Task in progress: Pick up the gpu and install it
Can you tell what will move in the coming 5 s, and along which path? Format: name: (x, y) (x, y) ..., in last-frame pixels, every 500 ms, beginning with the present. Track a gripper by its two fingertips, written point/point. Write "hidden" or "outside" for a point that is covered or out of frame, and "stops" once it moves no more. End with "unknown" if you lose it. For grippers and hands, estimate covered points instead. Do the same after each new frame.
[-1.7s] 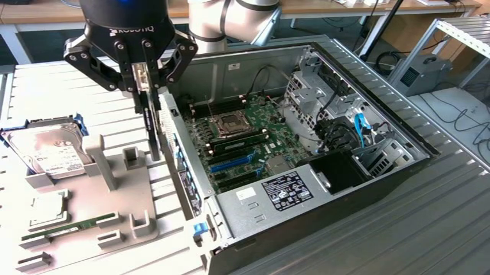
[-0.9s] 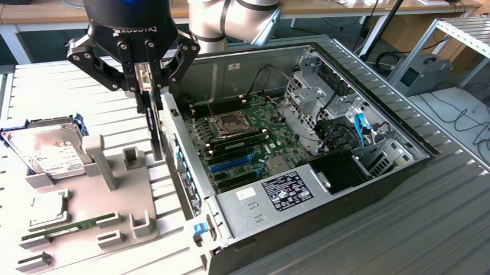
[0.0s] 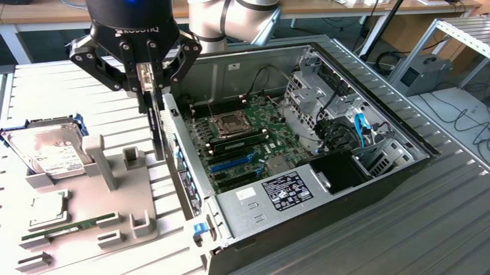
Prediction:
graphics card: (153, 114) (154, 114) (155, 114) (156, 115) (158, 115) (160, 115) (162, 115) (164, 115) (168, 114) (171, 114) (174, 114)
gripper: (160, 107)/(147, 109) (161, 107)/(148, 109) (161, 107)/(149, 109) (162, 108)/(149, 110) (164, 108)/(151, 110) (165, 108)/(153, 110) (167, 108)/(155, 110) (169, 107)/(157, 109) (172, 107)/(160, 109) (176, 106)/(164, 108) (180, 105)/(168, 107)

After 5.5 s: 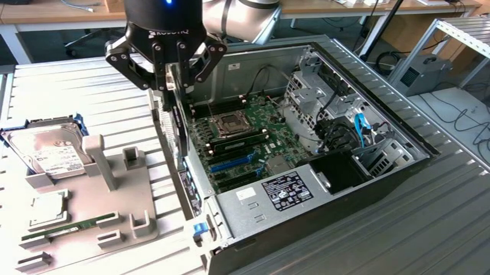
graphics card: (178, 114) (179, 113) (181, 113) (183, 112) (185, 112) (188, 112) (190, 112) (192, 112) (194, 112) (195, 112) (198, 112)
gripper: (182, 105)/(170, 107) (184, 105)/(172, 107) (185, 105)/(173, 106) (187, 104)/(175, 106) (189, 104)/(177, 106) (191, 104)/(180, 106) (193, 104)/(181, 106) (194, 104)/(183, 106) (196, 104)/(185, 106) stops

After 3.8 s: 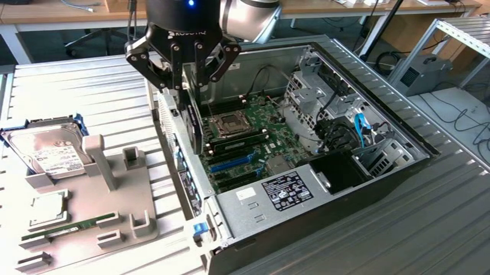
graphics card: (193, 112) (195, 112) (197, 112) (199, 112) (201, 111) (202, 111) (204, 111) (205, 112) (207, 112) stops
gripper: (195, 104)/(184, 106) (197, 104)/(186, 106) (199, 104)/(187, 106) (200, 104)/(189, 106) (202, 104)/(191, 105) (204, 104)/(193, 105) (205, 104)/(194, 105) (207, 104)/(196, 105) (208, 103)/(197, 105) stops

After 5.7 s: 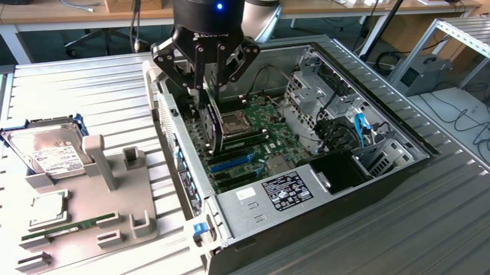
graphics card: (212, 112) (214, 112) (215, 112) (217, 112) (218, 112) (220, 112) (222, 112) (223, 112) (225, 112) stops
gripper: (214, 103)/(203, 105) (215, 103)/(204, 105) (216, 103)/(205, 105) (217, 103)/(207, 105) (219, 103)/(208, 105) (221, 103)/(210, 105) (223, 103)/(213, 105) (225, 103)/(214, 105) stops

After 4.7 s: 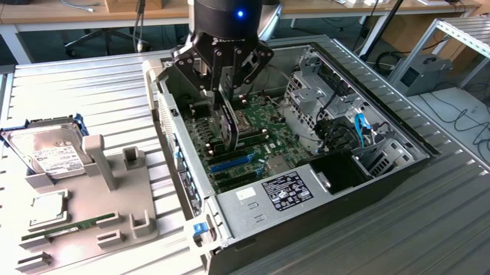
graphics card: (227, 112) (228, 112) (229, 113) (230, 113) (231, 113) (232, 113) (233, 114) (234, 114) stops
gripper: (227, 104)/(217, 106) (228, 105)/(218, 107) (229, 105)/(219, 107) (230, 106)/(220, 107) (231, 106)/(220, 108) (231, 106)/(221, 108) (232, 107)/(222, 108) (233, 107)/(223, 109) stops

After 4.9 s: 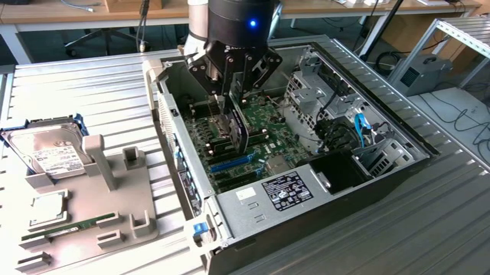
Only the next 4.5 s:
graphics card: (237, 115) (238, 116) (238, 116) (239, 117) (240, 117) (240, 117) (240, 118) (243, 119) (249, 118) (259, 115)
gripper: (236, 108)/(227, 110) (237, 109)/(227, 110) (238, 109)/(228, 111) (238, 109)/(229, 111) (239, 110)/(229, 111) (239, 110)/(230, 112) (240, 110)/(230, 112) (240, 111)/(230, 112) (248, 109)/(239, 111) (257, 107)/(248, 109)

